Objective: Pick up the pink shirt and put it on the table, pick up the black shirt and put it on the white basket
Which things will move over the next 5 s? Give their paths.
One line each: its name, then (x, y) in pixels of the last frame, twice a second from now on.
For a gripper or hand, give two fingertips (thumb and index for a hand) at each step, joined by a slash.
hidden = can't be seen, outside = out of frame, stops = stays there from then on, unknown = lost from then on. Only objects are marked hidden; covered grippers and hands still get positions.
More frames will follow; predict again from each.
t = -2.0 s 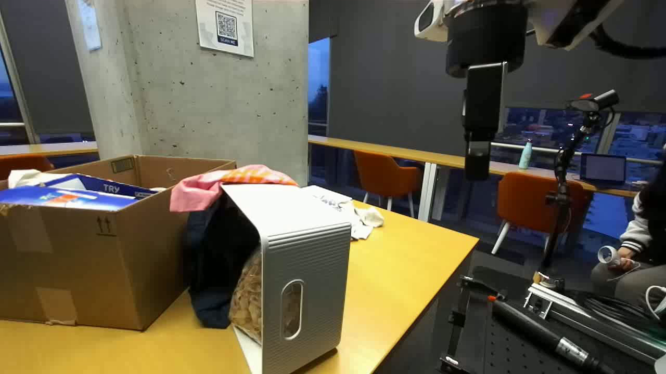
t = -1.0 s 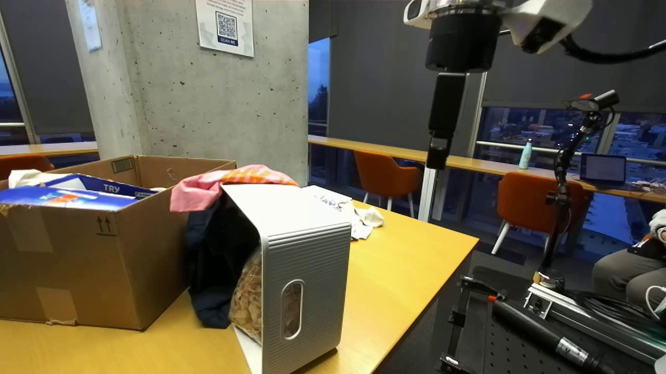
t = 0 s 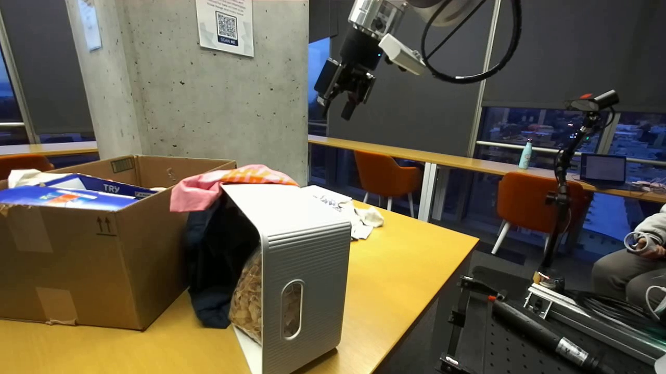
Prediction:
pink shirt with orange print: (237, 187) (237, 187) (237, 187) (238, 186) (239, 181) (241, 177) (278, 168) (339, 176) (385, 229) (410, 264) (405, 272)
human hand: (645, 240)/(637, 250) (650, 247)/(641, 256) (653, 253)/(645, 262) (653, 254)/(645, 263) (652, 247)/(643, 256) (651, 240)/(641, 250) (648, 236)/(638, 246) (645, 238)/(635, 248) (643, 245)/(634, 255) stops
gripper: (344, 118)/(320, 117) (318, 132)/(294, 132) (296, 144)/(271, 144) (284, 168)/(258, 171) (275, 176)/(258, 178) (265, 173)/(262, 173) (293, 139)/(291, 140) (353, 140)/(351, 141) (392, 196)/(391, 197) (408, 227)/(407, 229) (403, 231)/(400, 235)

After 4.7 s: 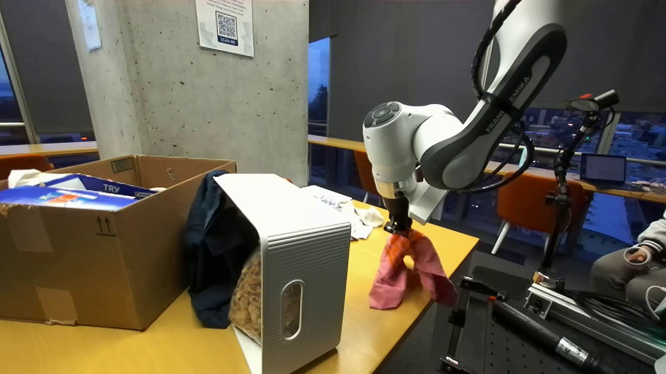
human hand: (639, 251)/(630, 260) (639, 245)/(630, 252) (629, 241)/(618, 250) (626, 243)/(614, 253) (635, 256)/(624, 265) (647, 267)/(637, 275) (646, 262)/(637, 270) (628, 241)/(619, 249) stops
gripper: (407, 232)/(406, 234) (403, 227)/(395, 237) (405, 185)/(385, 205) (388, 137)/(365, 153) (351, 125)/(327, 135) (310, 124)/(282, 129) (280, 132)/(250, 137) (272, 132)/(242, 137) (249, 117)/(216, 116) (214, 130)/(174, 122) (211, 140)/(169, 130)

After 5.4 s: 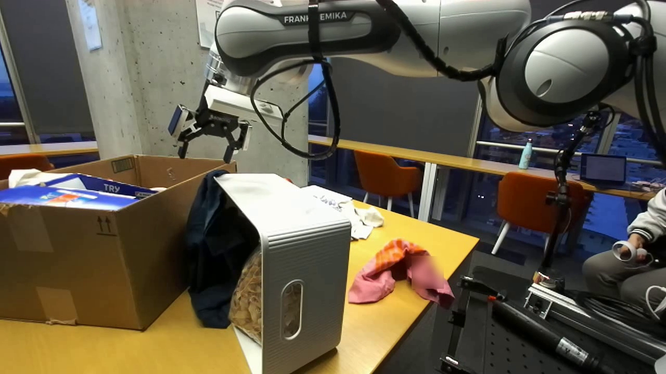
black shirt: (219, 249) (219, 249) (219, 249) (219, 249) (218, 249) (217, 248) (215, 241) (216, 211) (232, 158) (265, 116) (296, 114)
human hand: (626, 248)/(618, 257) (626, 249)/(618, 257) (627, 249)/(619, 258) (627, 249)/(618, 258) (628, 249)/(619, 257) (628, 247)/(619, 254) (625, 238)/(616, 245) (622, 220)/(612, 228) (628, 207)/(618, 215) (637, 202)/(626, 210) (638, 208)/(629, 216)
gripper: (226, 161)/(185, 156) (241, 169)/(202, 168) (242, 173)/(204, 174) (237, 171)/(199, 171) (229, 172)/(202, 172) (215, 172)/(210, 172) (211, 161)/(209, 161) (227, 114)/(226, 114) (256, 47)/(255, 47) (268, 5)/(266, 5) outside/(303, 0)

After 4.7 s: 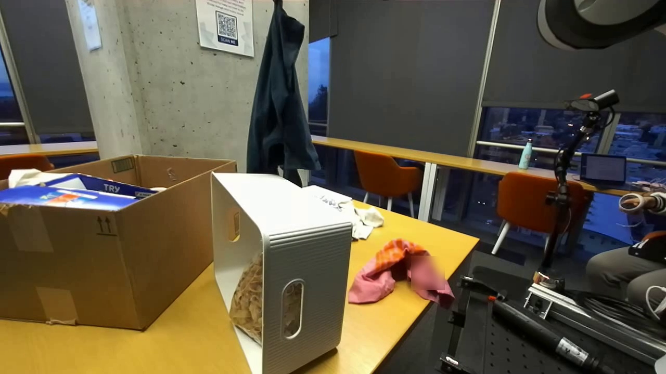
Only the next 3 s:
black shirt: (280, 106) (310, 122) (311, 143) (293, 165) (303, 189) (319, 223) (338, 260)
human hand: (638, 201)/(628, 209) (639, 214)/(629, 222) (644, 223)/(635, 233) (656, 231)/(648, 240) (652, 225)/(643, 234) (647, 218)/(638, 227) (642, 212)/(633, 221)
gripper: (279, 0)/(277, 0) (313, 2)/(311, 3) (297, 33)/(296, 33) (234, 76)/(233, 76) (175, 119)/(169, 121) (195, 103)/(159, 111) (227, 49)/(175, 54)

